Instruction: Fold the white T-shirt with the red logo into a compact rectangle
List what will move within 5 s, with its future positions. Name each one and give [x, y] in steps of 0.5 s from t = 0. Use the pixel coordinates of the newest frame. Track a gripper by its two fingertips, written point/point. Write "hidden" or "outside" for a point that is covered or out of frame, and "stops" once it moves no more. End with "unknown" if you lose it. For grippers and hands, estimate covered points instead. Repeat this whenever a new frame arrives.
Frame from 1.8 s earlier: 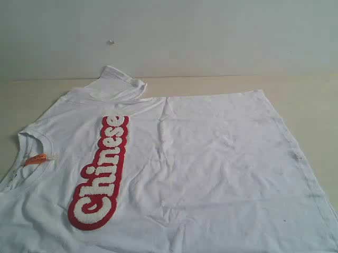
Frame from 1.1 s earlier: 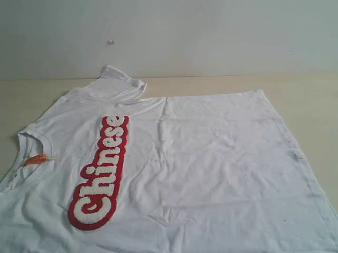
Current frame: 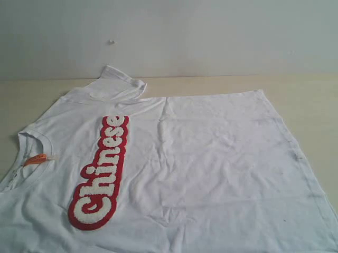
robot's left gripper: outside outside [17, 141]/[14, 185] [15, 109]/[27, 151] [9, 119]/outside [26, 161]/outside [23, 149]/outside [28, 159]/[2, 198] [28, 152]/[5, 190] [26, 155]/[1, 193] [26, 155]/[1, 193]
robot's right gripper: outside [296, 97]/[297, 97] [281, 141]/[290, 126] [280, 137]/[288, 122] [280, 137]/[288, 122] [279, 137]/[288, 122] [279, 136]/[288, 121] stops

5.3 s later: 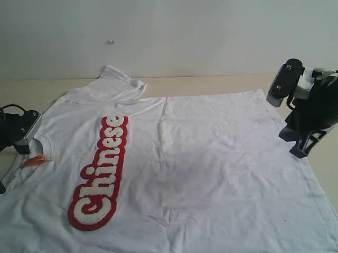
robot's right gripper: [281, 141]/[289, 125] [278, 158]/[284, 143] [276, 121]/[302, 99] [300, 173]/[299, 126] [307, 144]/[310, 97] [299, 157]/[286, 119] [296, 161]/[283, 126] [301, 171]/[286, 137] [295, 158]/[283, 124] [297, 165]/[284, 132] [299, 166]/[286, 133]

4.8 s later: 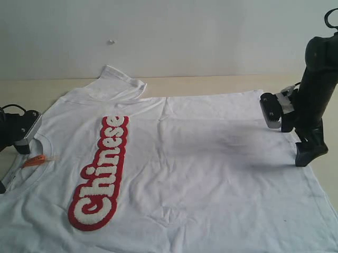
robot's left gripper: [26, 155]/[1, 193] [26, 155]/[1, 193] [26, 155]/[1, 193] [26, 155]/[1, 193] [26, 155]/[1, 193] [26, 155]/[1, 193] [26, 155]/[1, 193] [26, 155]/[1, 193] [26, 155]/[1, 193] [26, 155]/[1, 192] [16, 170]/[12, 175]

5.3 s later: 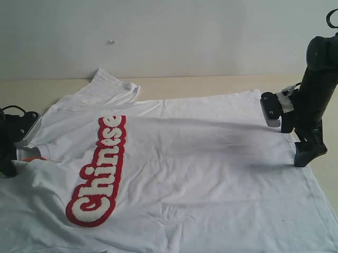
white T-shirt with red logo: [159, 174] [159, 174] [159, 174] [159, 174] [159, 174] [159, 174] [159, 175] [156, 175] [156, 174] [152, 171] [151, 170]
robot's right gripper: [297, 168]/[285, 135] [297, 168]/[285, 135] [297, 168]/[285, 135] [297, 168]/[285, 135] [297, 168]/[285, 135] [297, 168]/[285, 135] [295, 165]/[285, 136] [287, 149]/[287, 147] [287, 149]/[287, 147] [285, 143]/[285, 142] [285, 143]/[285, 141]

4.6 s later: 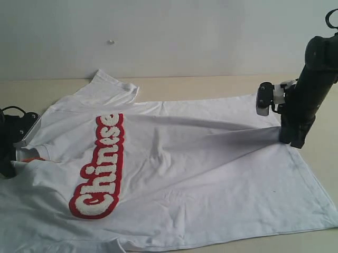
white T-shirt with red logo: [151, 170] [151, 170] [143, 163] [138, 135] [140, 83] [140, 74] [136, 96] [137, 134] [137, 156] [136, 154] [135, 153]
robot's left gripper: [13, 174]/[11, 176] [13, 174]/[11, 176] [17, 174]/[16, 176] outside outside outside outside outside outside outside/[16, 91] [13, 95]/[14, 95]
robot's right gripper: [285, 143]/[285, 141] [285, 143]/[285, 141] [282, 136]/[282, 135] [296, 94]/[297, 93] [324, 31]/[324, 29] outside outside outside [297, 120]/[299, 119] [278, 94]/[290, 83] [281, 95]/[282, 95]

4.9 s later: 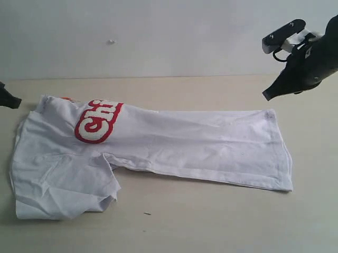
white T-shirt with red logo: [135, 153] [135, 153] [133, 151] [129, 148] [130, 148] [132, 148] [143, 147] [155, 147] stops
robot's left gripper: [5, 87]/[6, 88] [45, 118]/[45, 118] [58, 131]/[59, 131] [32, 135]/[32, 135] [89, 108]/[89, 108] [53, 122]/[54, 122] [39, 118]/[39, 118] [48, 100]/[48, 100] [101, 183]/[104, 188] [115, 183]/[123, 207] [116, 189]/[123, 206]
robot's right gripper: [283, 89]/[284, 88] [262, 117]/[262, 116] [253, 134]/[253, 134] [269, 127]/[269, 127] [179, 109]/[179, 109] [214, 120]/[214, 120] [238, 121]/[239, 121] [239, 83]/[239, 83] [263, 128]/[263, 128] stops

